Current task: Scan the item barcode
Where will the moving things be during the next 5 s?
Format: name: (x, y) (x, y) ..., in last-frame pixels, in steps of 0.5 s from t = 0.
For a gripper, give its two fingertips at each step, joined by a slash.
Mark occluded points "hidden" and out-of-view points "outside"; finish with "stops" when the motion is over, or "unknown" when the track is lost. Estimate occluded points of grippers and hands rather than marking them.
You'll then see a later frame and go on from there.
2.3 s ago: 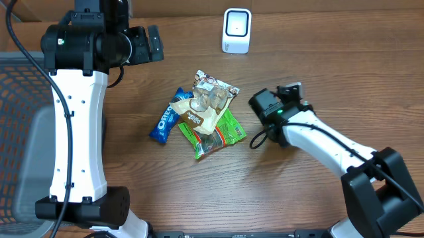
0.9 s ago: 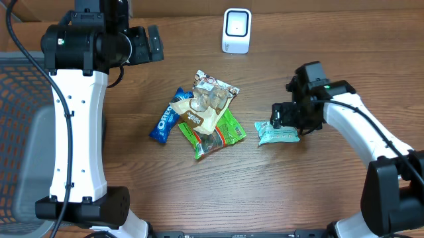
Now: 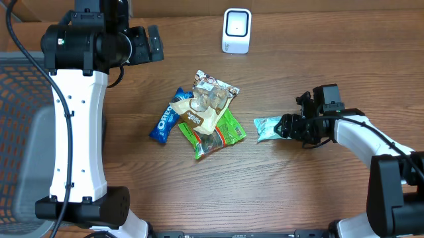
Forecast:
light teal packet: (274, 128) (280, 116) (272, 96) (253, 77) (251, 55) (249, 25) (247, 33) hidden (241, 9) (240, 13) (242, 35)
robot's right gripper: (276, 130)/(294, 134) (285, 128)/(287, 129) (291, 80)/(292, 80) (257, 72)/(259, 71) (272, 59)/(273, 58) (259, 31)/(259, 31) (261, 20)/(261, 19) (247, 10)/(247, 9) (247, 11)/(247, 10) (247, 9)/(248, 9) (244, 19)/(244, 18)

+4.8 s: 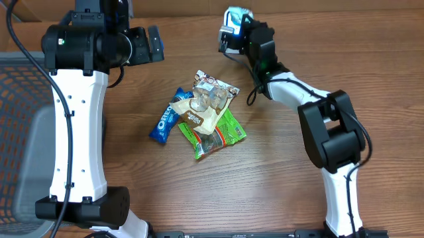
light teal packet: (239, 19) (246, 61) (337, 82) (347, 91) (356, 100) (358, 102) (358, 102) (358, 102) (358, 102) (358, 102) hidden
beige and brown snack pouch: (205, 102) (205, 102) (205, 102) (205, 102) (205, 102) (205, 102) (202, 101) (197, 106) (251, 85) (244, 97) (259, 74)
green snack bag: (212, 132) (212, 132) (212, 132) (212, 132) (212, 132) (212, 132) (211, 134) (209, 141) (244, 95) (266, 95) (266, 95)
robot's right gripper: (245, 19)/(245, 18) (262, 55)/(262, 54) (349, 89)/(349, 89) (348, 91)/(369, 110) (265, 72)/(285, 86) (216, 89)/(236, 103) (204, 89)/(219, 100) (207, 101)/(209, 101) (258, 73)/(259, 73) (246, 90)/(247, 90) (266, 63)/(268, 63)

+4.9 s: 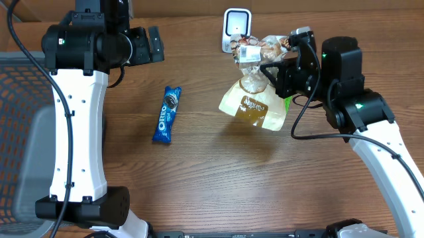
beige and brown snack pouch: (256, 83) (268, 40) (273, 24) (273, 9) (260, 11) (257, 15) (260, 15) (258, 31) (253, 75) (357, 57) (350, 66)
robot's right gripper: (264, 66)/(266, 66) (269, 23)/(272, 23) (266, 19)/(267, 18) (260, 5)/(261, 3) (252, 9)/(253, 8) (252, 14)/(252, 13) (255, 9)/(256, 7) (247, 30)/(248, 28) (240, 58)/(242, 57) (379, 72)/(380, 74) (360, 79)/(369, 97)

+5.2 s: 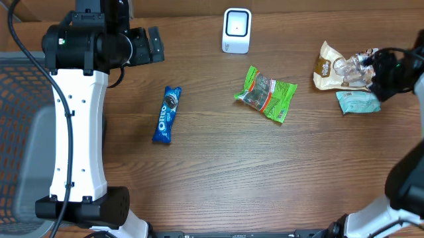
green snack bag: (266, 95) (264, 96) (253, 99) (245, 105) (242, 107) (248, 108) (255, 73) (262, 46) (265, 10) hidden hidden
robot's right gripper: (359, 62)/(369, 84) (285, 67)/(307, 81) (250, 102)/(267, 103) (261, 91)/(285, 97) (240, 107)/(262, 106) (250, 109)/(251, 108) (259, 73)/(259, 73) (270, 48)/(270, 48) outside outside outside

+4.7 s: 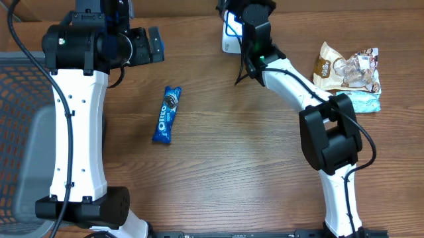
green snack bag: hidden hidden (233, 2) (232, 21) (235, 71) (342, 63) (360, 88) (367, 99) stops
blue Oreo pack: (167, 114) (167, 114) (167, 114) (167, 114) (167, 114) (167, 114) (167, 114) (167, 114) (167, 114) (168, 113) (204, 114)
robot's right gripper: outside outside outside (234, 11)/(234, 11) (232, 65)/(232, 65) (361, 72)/(361, 72) (362, 91)/(386, 110) (272, 58)/(296, 69) (173, 84)/(198, 85) (171, 107)/(179, 106) (202, 112)/(202, 112)

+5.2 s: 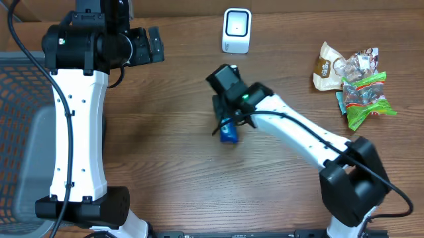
blue Oreo pack: (227, 115) (266, 106) (268, 105) (268, 107) (267, 109) (240, 99) (252, 58) (259, 38) (285, 30) (259, 43) (237, 58)
robot's right gripper: (227, 105)/(227, 105) (264, 99)/(266, 98) (243, 110)/(265, 99) (261, 107)/(279, 102) (270, 110)/(271, 109) (225, 110)/(226, 109) (246, 55)/(246, 56) (253, 33)/(253, 33) (277, 24)/(276, 24) (247, 39)/(247, 39) (225, 68)/(226, 68)

